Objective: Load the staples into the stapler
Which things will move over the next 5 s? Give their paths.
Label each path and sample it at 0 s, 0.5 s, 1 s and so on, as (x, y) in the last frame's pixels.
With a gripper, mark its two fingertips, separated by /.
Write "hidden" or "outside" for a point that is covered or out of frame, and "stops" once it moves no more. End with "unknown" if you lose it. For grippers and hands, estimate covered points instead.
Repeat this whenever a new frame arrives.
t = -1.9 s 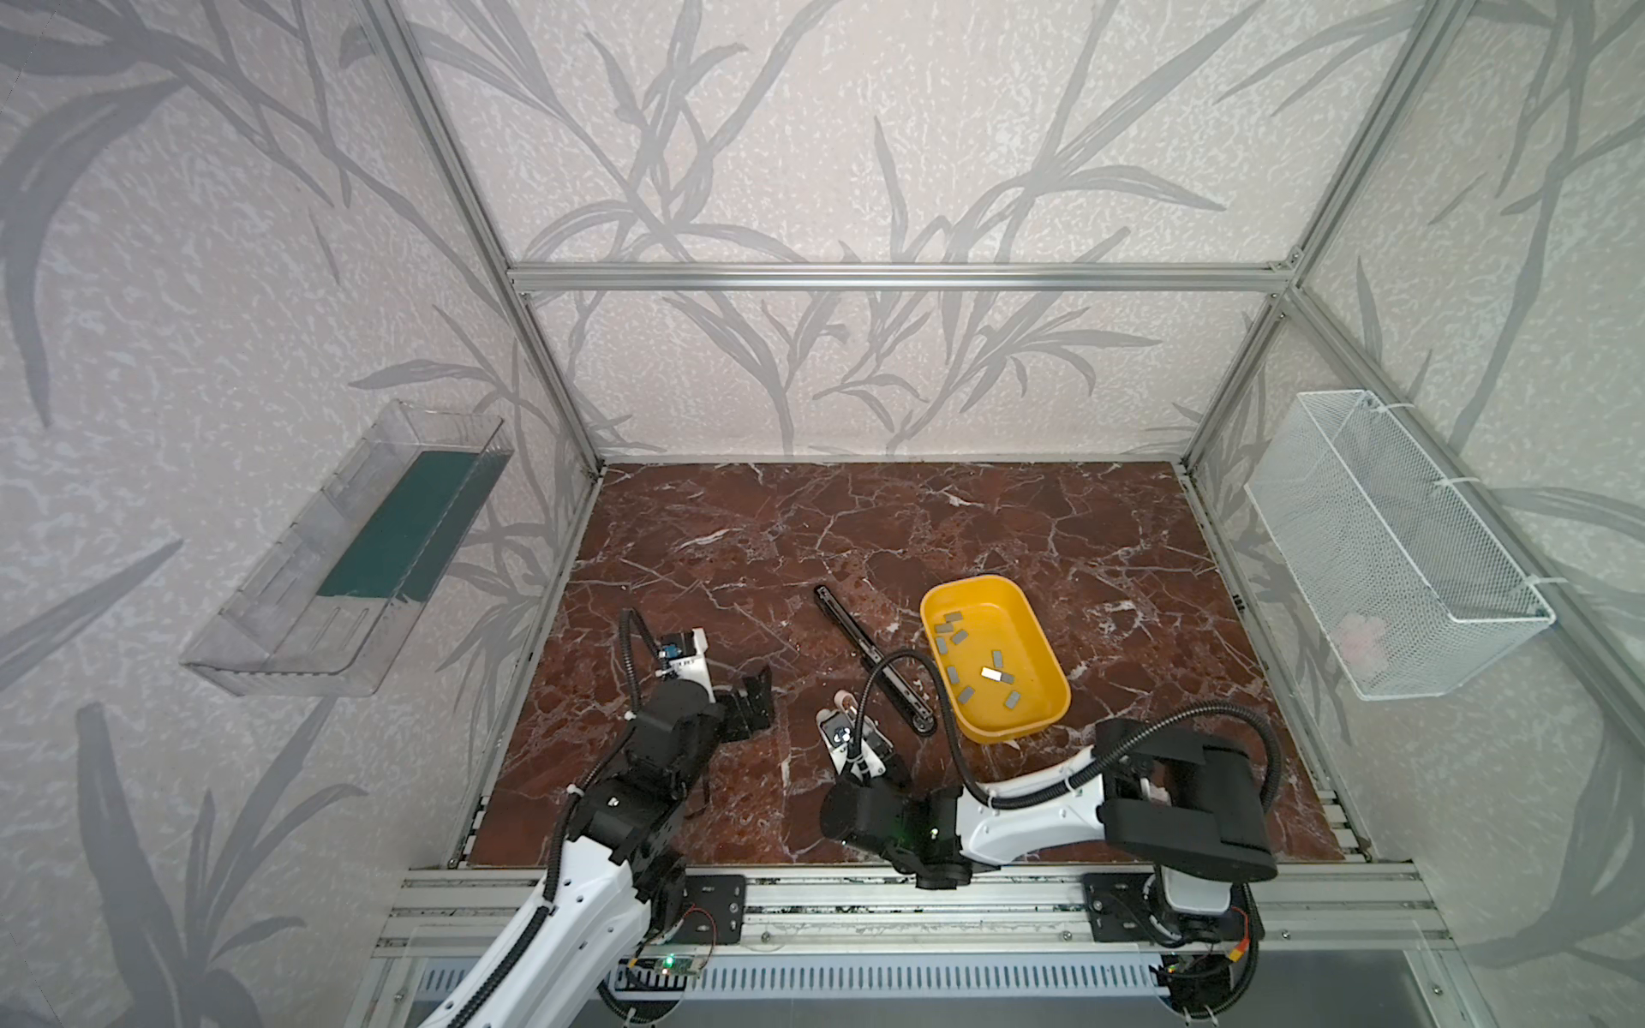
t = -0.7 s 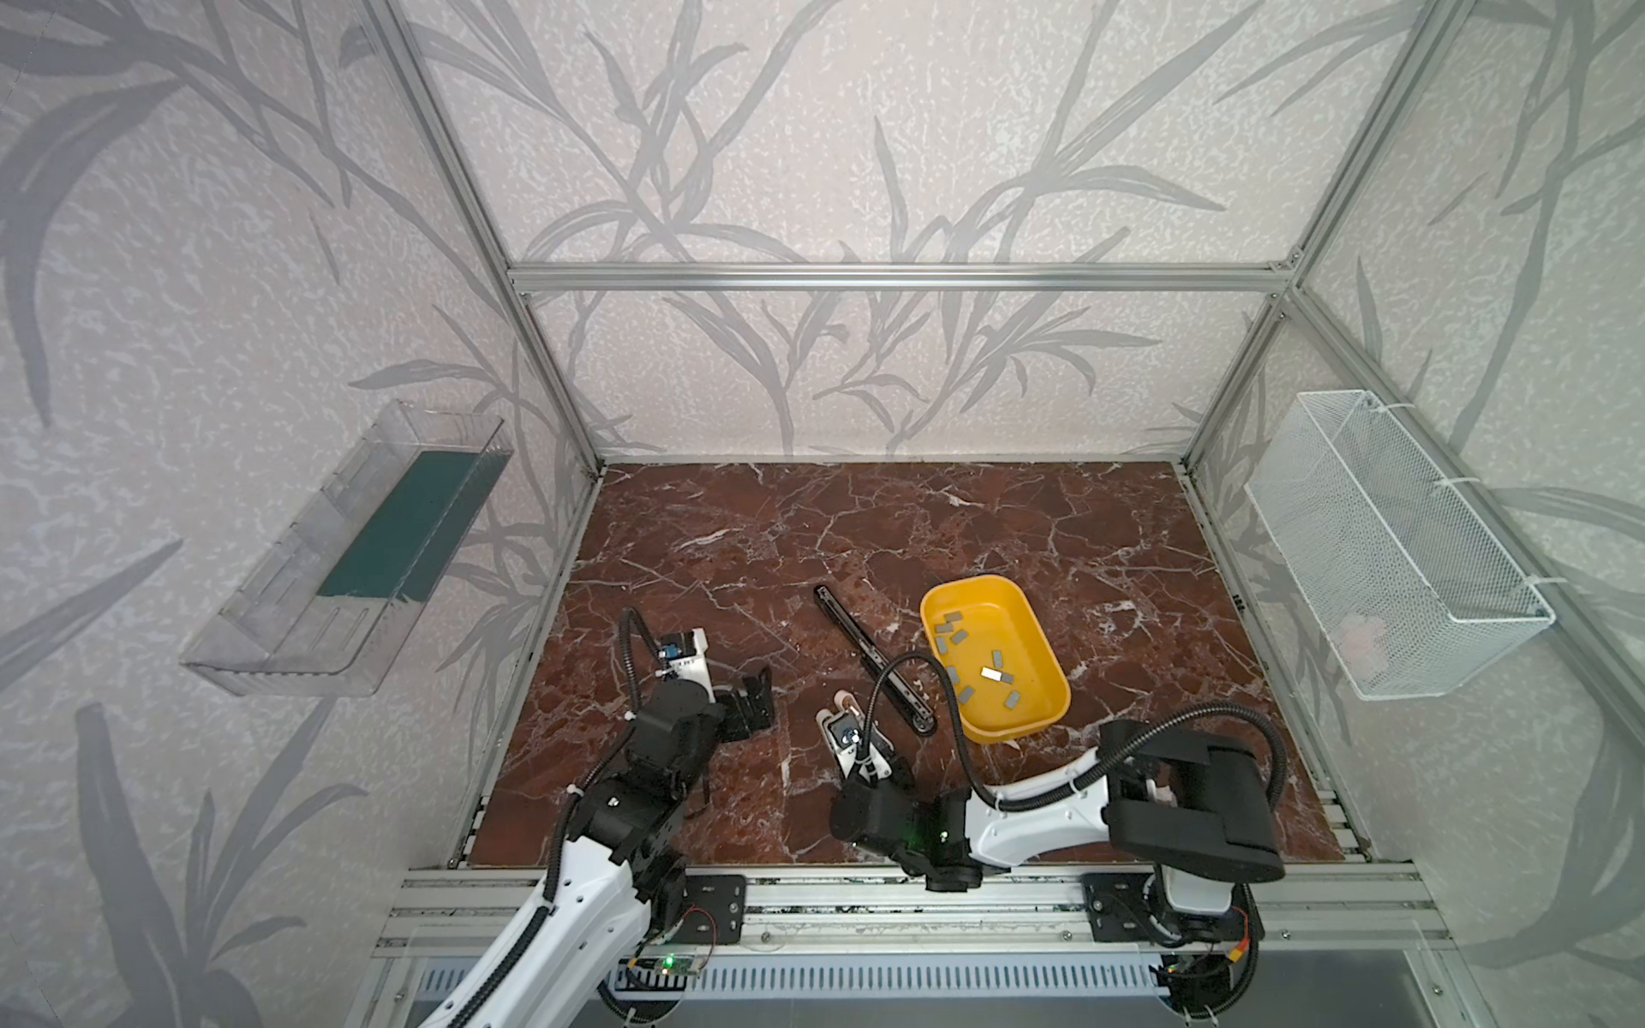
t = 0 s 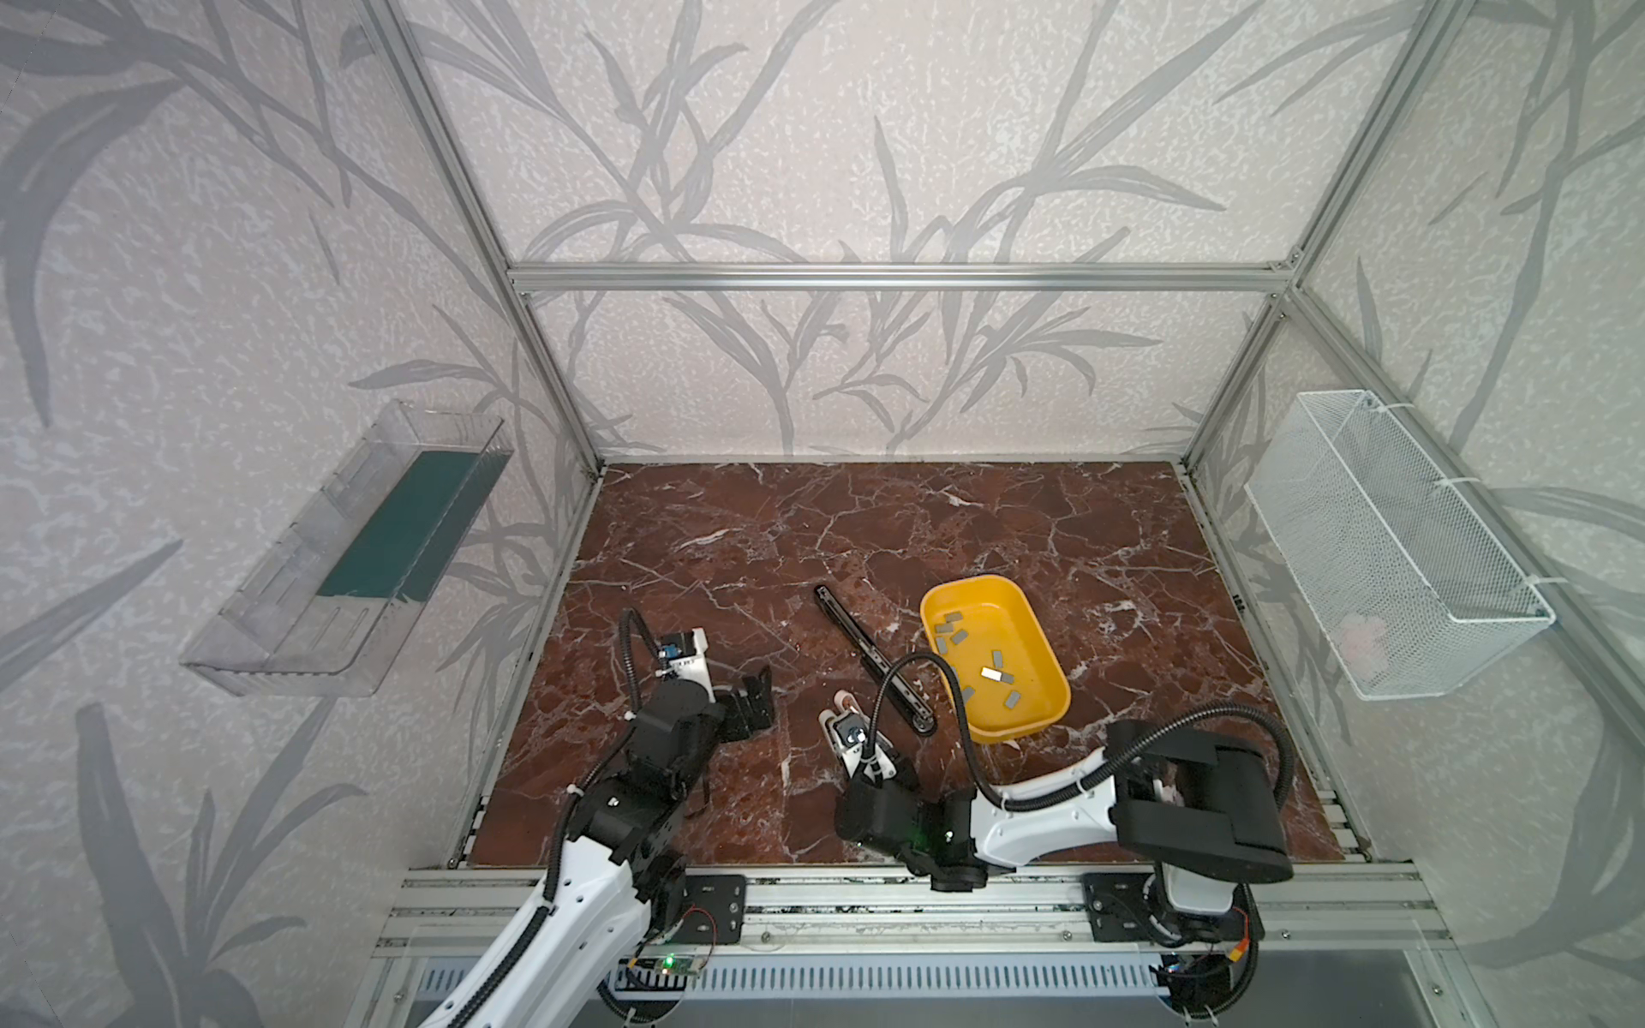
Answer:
robot's left gripper: (710, 680)/(769, 670) (711, 680)/(770, 670) (711, 680)/(770, 670) (711, 680)/(770, 670) (711, 681)/(770, 671) (711, 681)/(770, 671) (711, 681)/(770, 671) (711, 681)/(770, 671) (705, 682)/(765, 668) (681, 651)/(741, 629) (694, 635)/(757, 622)
robot's right gripper: (843, 761)/(848, 757) (839, 771)/(856, 758) (843, 747)/(856, 738) (853, 748)/(861, 743) (848, 745)/(856, 740) (840, 748)/(847, 743) (838, 753)/(846, 748) (837, 741)/(853, 729) (876, 675)/(940, 644) (943, 627)/(1008, 610) (975, 611)/(1028, 604)

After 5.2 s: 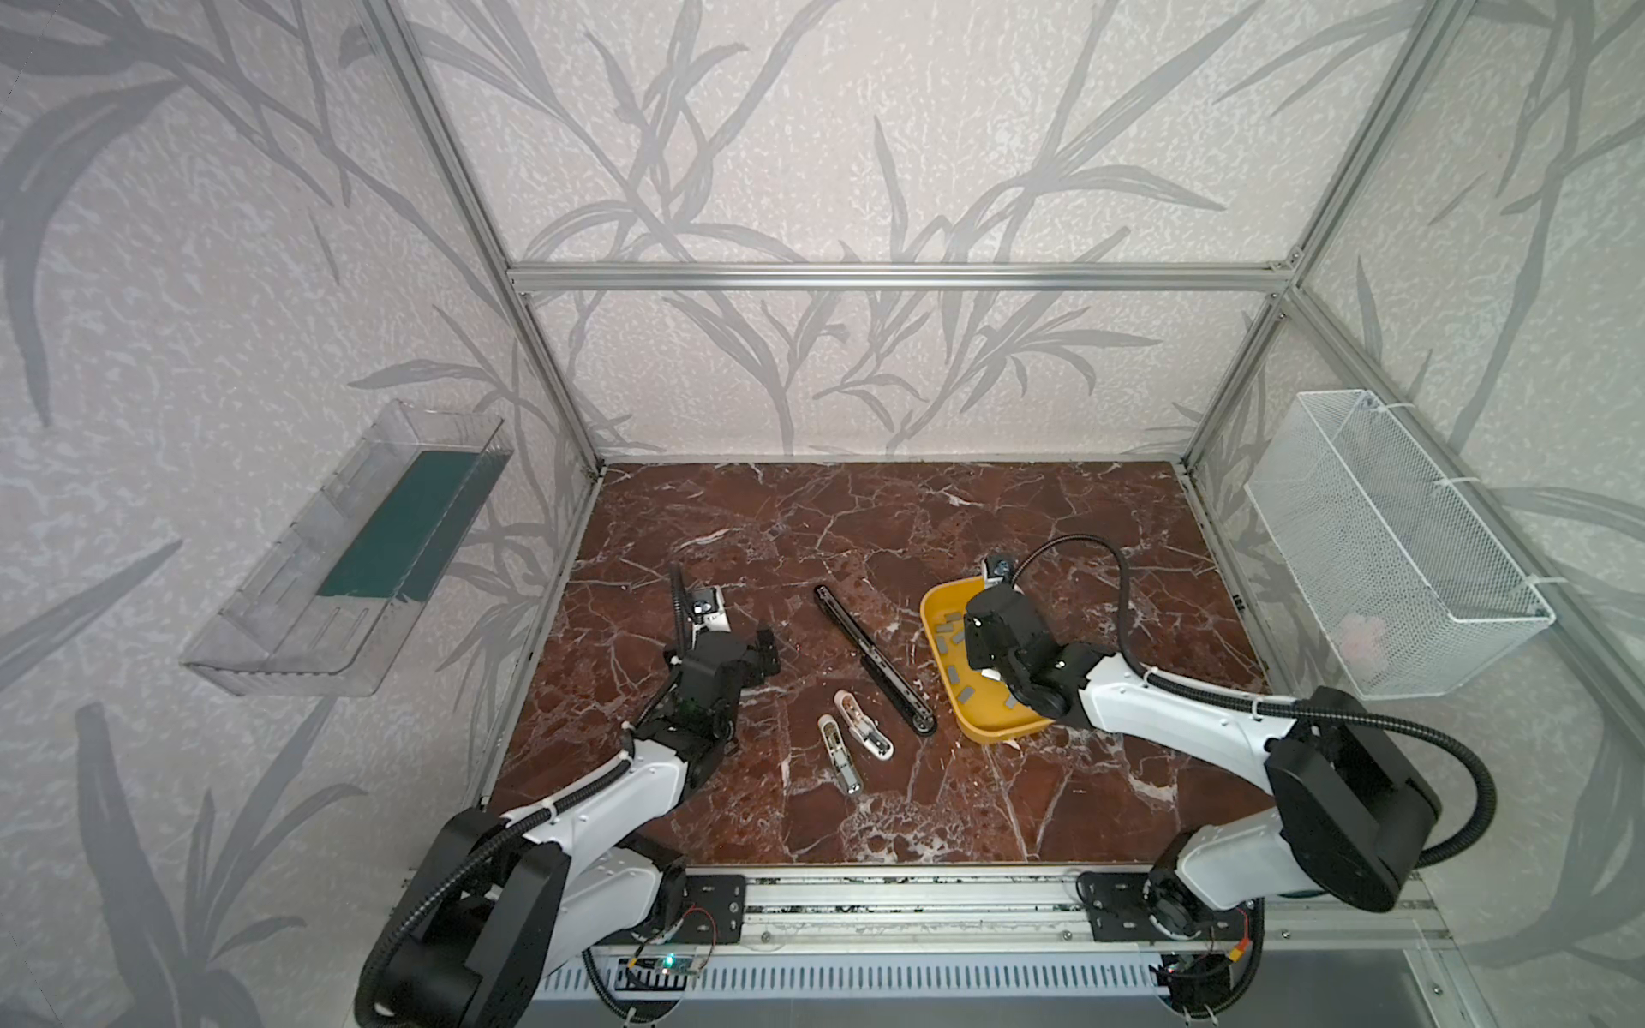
robot's left gripper: (701, 632)/(763, 622) (718, 630)/(780, 626) (721, 628)/(782, 625) (721, 628)/(783, 625) (722, 628)/(783, 625) (723, 628)/(784, 625) (723, 628)/(784, 625) (725, 629)/(786, 627) (734, 624)/(794, 624) (745, 659)/(798, 644) (683, 695)/(735, 667)
robot's right gripper: (971, 616)/(1004, 613) (953, 618)/(980, 616) (948, 630)/(978, 626) (955, 634)/(979, 631) (965, 634)/(985, 631) (959, 626)/(974, 625) (961, 624)/(969, 624) (963, 624)/(969, 623) (978, 624)/(983, 623) (968, 641)/(974, 639) (947, 660)/(953, 658)

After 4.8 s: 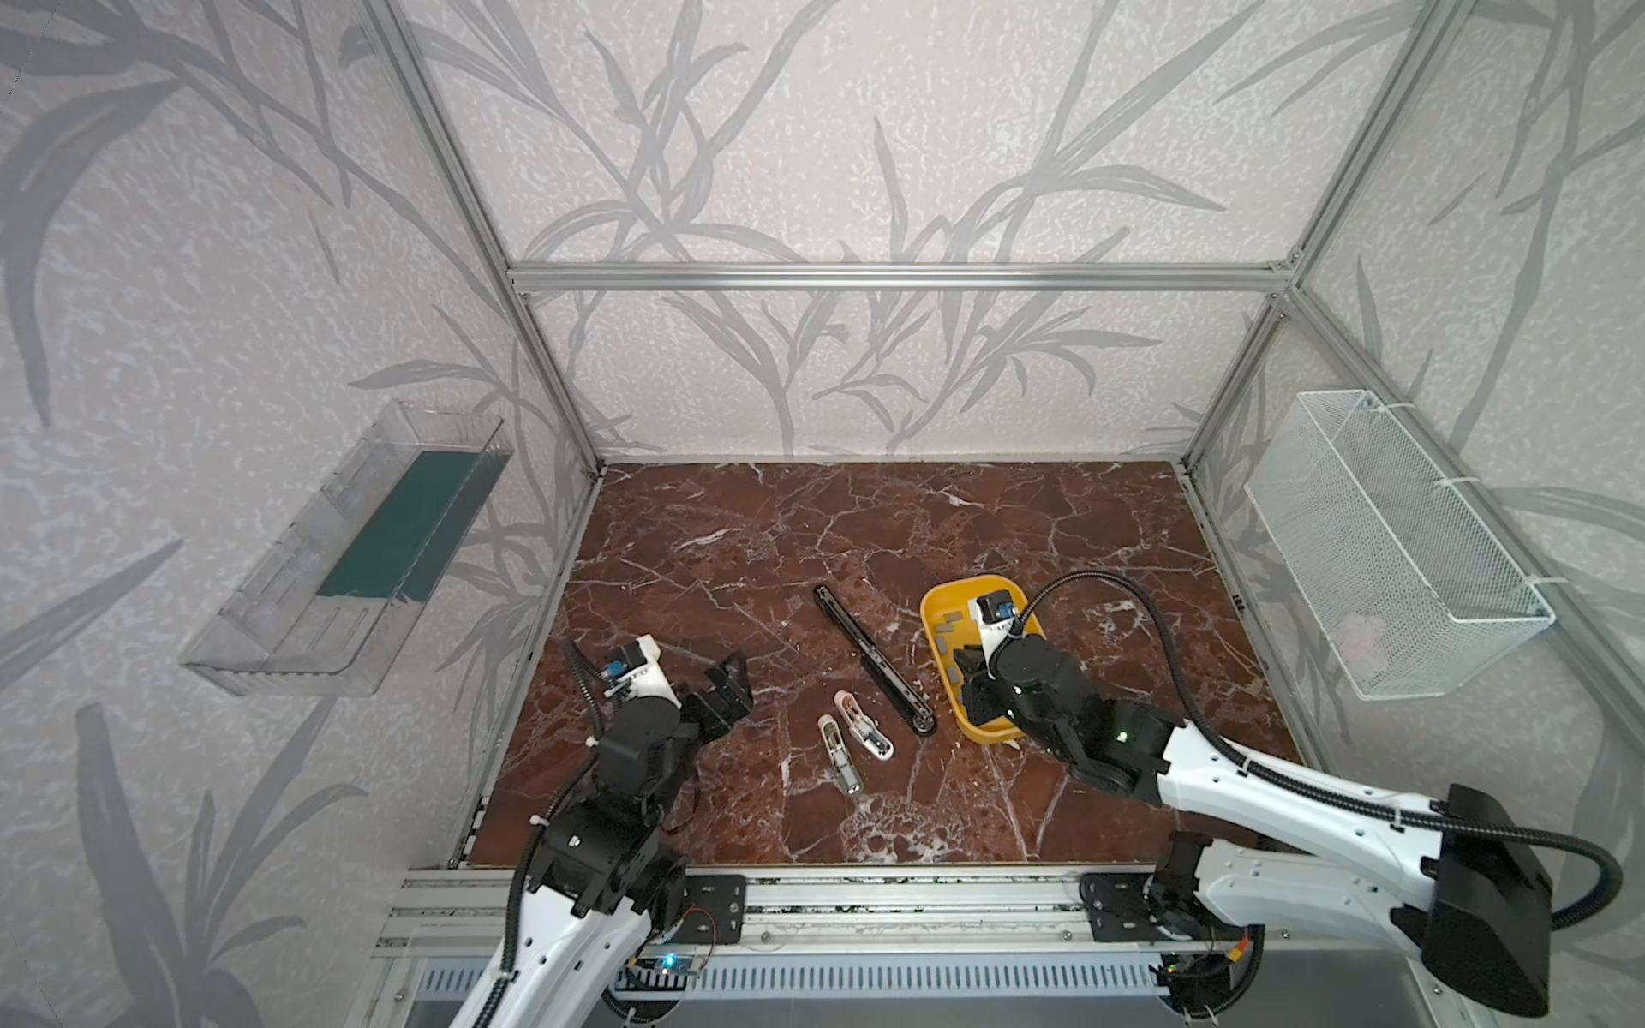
robot's left gripper: (692, 682)/(742, 655) (698, 726)/(752, 698) (704, 718)/(757, 691) (704, 717)/(756, 690) (712, 656)/(755, 626) (721, 647)/(765, 619) (741, 635)/(786, 610) stops
robot's right gripper: (954, 653)/(960, 650) (931, 680)/(936, 677) (892, 718)/(897, 714) (873, 730)/(877, 725) (869, 726)/(874, 721) (860, 715)/(864, 710) (867, 720)/(871, 715) stops

